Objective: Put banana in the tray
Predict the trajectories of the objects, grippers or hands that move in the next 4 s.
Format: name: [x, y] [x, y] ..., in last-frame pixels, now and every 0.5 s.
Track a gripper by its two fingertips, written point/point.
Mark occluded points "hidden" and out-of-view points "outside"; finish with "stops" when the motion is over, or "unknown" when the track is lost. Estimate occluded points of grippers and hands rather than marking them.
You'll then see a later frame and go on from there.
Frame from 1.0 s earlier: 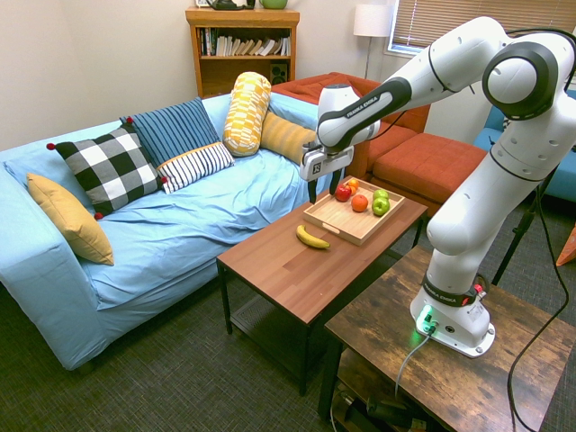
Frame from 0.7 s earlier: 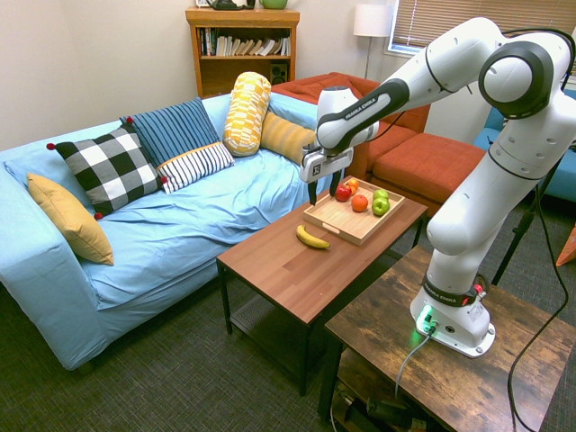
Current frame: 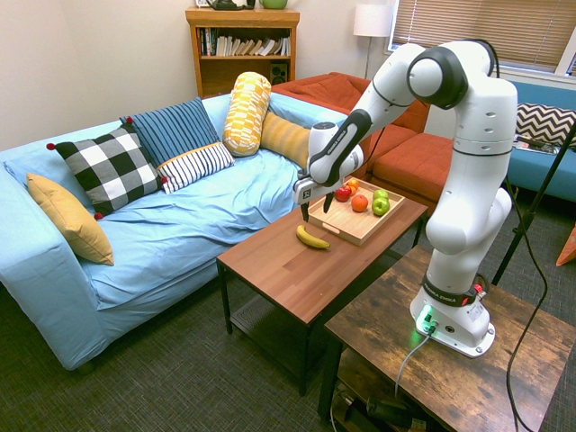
yellow banana: [311, 239] [311, 239] [311, 239] [311, 239] [311, 239] [311, 238] [319, 220] [340, 206] [345, 212]
robot gripper: [306, 221]/[326, 212] [300, 233]/[318, 226] [298, 241]/[317, 234] [294, 241]/[312, 235] [295, 242]/[308, 236] [297, 241]/[306, 235] [304, 221]/[312, 216] [326, 206]/[334, 202] [332, 212]/[340, 209]

